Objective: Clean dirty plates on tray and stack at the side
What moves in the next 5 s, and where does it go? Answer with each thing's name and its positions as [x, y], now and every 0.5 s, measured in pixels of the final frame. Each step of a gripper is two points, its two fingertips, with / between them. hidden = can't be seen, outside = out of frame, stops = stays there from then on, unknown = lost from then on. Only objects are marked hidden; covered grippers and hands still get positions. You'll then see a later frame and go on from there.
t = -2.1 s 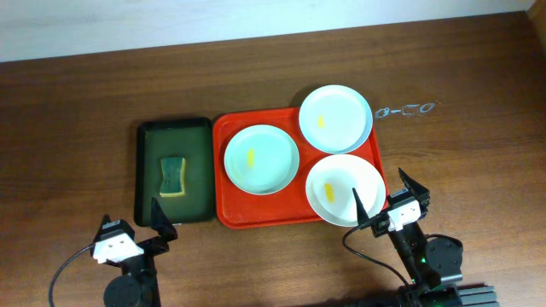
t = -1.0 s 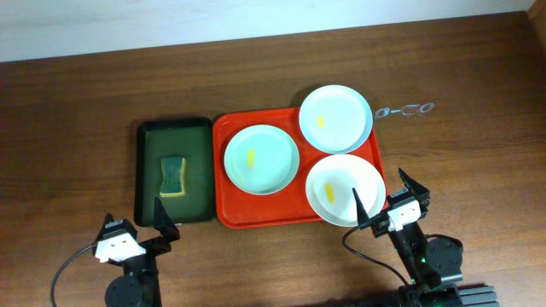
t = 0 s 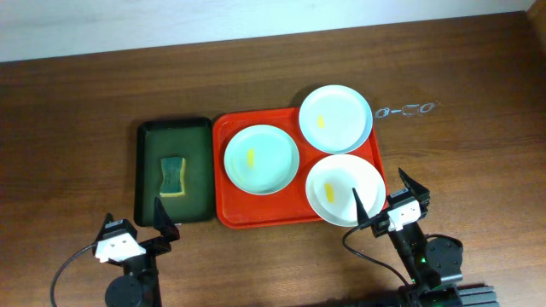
green and yellow sponge: [173, 177] [173, 177] [173, 177] [173, 177] [173, 177] [173, 177] [173, 177] [173, 178] [171, 173] [166, 158] [161, 144]
robot's left gripper: [113, 214]/[156, 200] [113, 214]/[157, 200] [106, 210]/[159, 201] [136, 180]/[170, 170] [150, 168]/[177, 162] [153, 168]/[179, 161] [157, 169]/[180, 164] [171, 182]/[184, 180] [172, 167]/[172, 167] [167, 150]/[167, 150] [163, 149]/[163, 149]
robot's right gripper: [355, 189]/[398, 171] [354, 190]/[396, 171] [369, 182]/[416, 160] [328, 125]/[349, 125] [293, 158]/[305, 155] [294, 151]/[299, 151] [295, 156]/[295, 156] [294, 156]/[294, 156] [293, 160]/[295, 159] [288, 162]/[288, 162] [287, 162]/[288, 162]

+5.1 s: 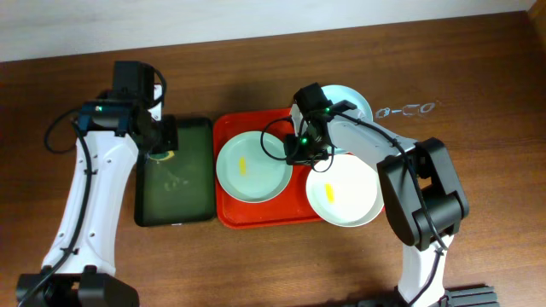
green and yellow sponge: [160, 142] [218, 152] [240, 164] [247, 159] [248, 163] [241, 165] [254, 167] [225, 162] [193, 164] [179, 170] [167, 170]
pale green plate: [254, 167] [256, 166] [257, 166] [257, 166] [258, 166] [258, 166] [258, 166] [258, 166] [258, 166] [263, 159] [242, 143]
robot's left gripper: [160, 143]/[160, 143] [223, 153]/[223, 153] [242, 165]/[242, 165] [260, 166]/[260, 166] [246, 166]/[246, 166] [259, 171]/[259, 171] [251, 166]/[251, 166] [223, 152]/[223, 152] [191, 164]/[191, 164] [175, 172]/[175, 172] [171, 176]/[171, 176]
robot's right gripper: [287, 162]/[288, 162] [289, 161]/[289, 161] [290, 161]/[290, 161] [291, 162]/[291, 162] [291, 162]/[291, 162] [291, 162]/[291, 162] [291, 162]/[291, 162] [291, 164]/[293, 164] [290, 165]/[295, 165] [293, 161]/[294, 161] [304, 132]/[304, 132]

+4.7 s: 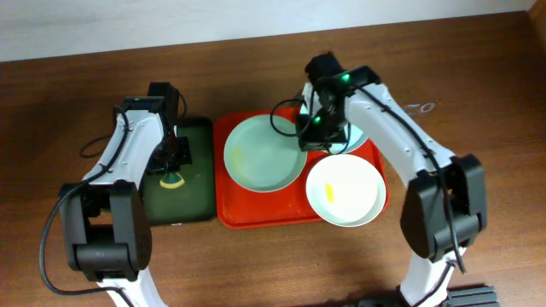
green and yellow sponge: [172, 171] [163, 169] [157, 171] [157, 171] [157, 170] [157, 168] [159, 167] [162, 165] [163, 163] [167, 158] [177, 154]
pale green plate: [265, 153] [226, 136] [189, 122] [203, 121] [278, 130] [395, 145] [419, 148] stops
white plate: [346, 190] [346, 190] [346, 190] [346, 190] [346, 190] [346, 190] [346, 190] [346, 190] [316, 193] [273, 181] [270, 179]
robot's left gripper: [173, 172]/[173, 172] [159, 166]/[159, 166] [156, 171]/[156, 171] [156, 171]/[156, 171] [157, 169]/[157, 169] [157, 168]/[157, 168] [157, 165]/[157, 165] [162, 164]/[162, 164] [162, 164]/[162, 164] [175, 153]/[175, 153] [178, 154]/[178, 154]
robot's right gripper: [302, 149]/[303, 149] [278, 123]/[279, 123] [215, 104]/[215, 104] [218, 105]/[218, 105] [401, 91]/[401, 91] [457, 166]/[457, 166] [417, 168]/[439, 182] [375, 197]/[394, 201] [350, 199]/[350, 199] [309, 178]/[312, 178] [305, 171]/[306, 171]

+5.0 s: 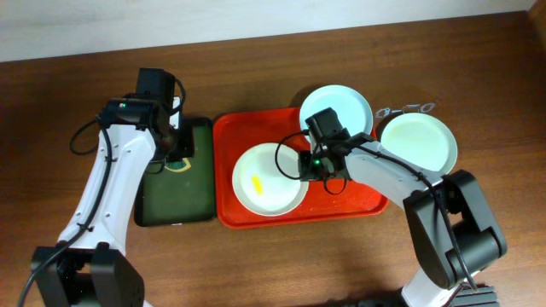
green and yellow sponge: [177, 154] [182, 163] [220, 163] [245, 170] [260, 163] [257, 161] [249, 166] [255, 172] [203, 153] [186, 181] [223, 155]
robot's left gripper: [178, 154]/[178, 154] [183, 160]/[183, 160] [219, 162]/[219, 162] [251, 174]/[251, 174] [254, 163]/[254, 163] [267, 181]/[267, 181] [245, 167]/[245, 167] [252, 170]/[252, 170] [208, 153]/[208, 153] [186, 182]/[186, 182] [225, 156]/[225, 156]

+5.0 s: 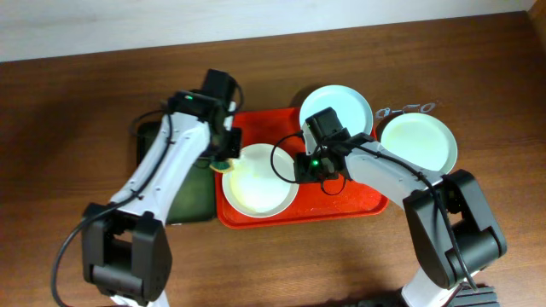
green and yellow sponge: [223, 155] [231, 165] [239, 174] [261, 180] [231, 181] [192, 183] [176, 183] stops
white plate: [260, 181] [260, 181] [260, 182] [260, 182] [260, 182] [260, 182] [261, 182] [261, 182] [253, 162] [224, 137] [186, 118]
robot's left gripper: [225, 156]/[225, 156] [254, 179]/[254, 179] [247, 170]/[247, 170] [271, 186]/[271, 186] [181, 164]/[181, 164] [158, 171]/[183, 167] [104, 139]/[149, 121] stops
robot's right gripper: [296, 175]/[296, 174] [296, 175]/[296, 175] [296, 175]/[296, 175] [296, 176]/[296, 176] [296, 176]/[296, 176] [294, 176]/[297, 176] [294, 176]/[303, 175] [297, 180]/[305, 180] [293, 175]/[293, 175] [260, 123]/[261, 123] [210, 104]/[210, 104]

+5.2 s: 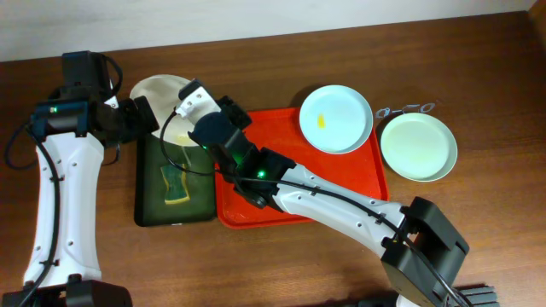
white plate: [171, 111] [176, 107] [212, 125] [375, 125] [430, 138] [418, 146] stops
light blue plate: [336, 119] [336, 119] [336, 119] [336, 119] [336, 119] [336, 119] [328, 127] [306, 145] [285, 163] stops
robot's left gripper: [104, 140]/[149, 121] [104, 140]/[148, 121] [104, 140]/[148, 121] [104, 140]/[149, 121] [104, 140]/[149, 121] [104, 140]/[149, 121] [104, 140]/[149, 121] [104, 140]/[149, 121] [104, 140]/[149, 121] [104, 139]/[148, 121] [156, 178]/[188, 167]
robot's right gripper: [206, 94]/[206, 94] [208, 87]/[208, 87] [252, 110]/[252, 110] [436, 126]/[436, 126] [467, 157]/[467, 157] [396, 126]/[416, 131] [365, 114]/[381, 113] [359, 123]/[359, 123] [316, 163]/[326, 164] stops

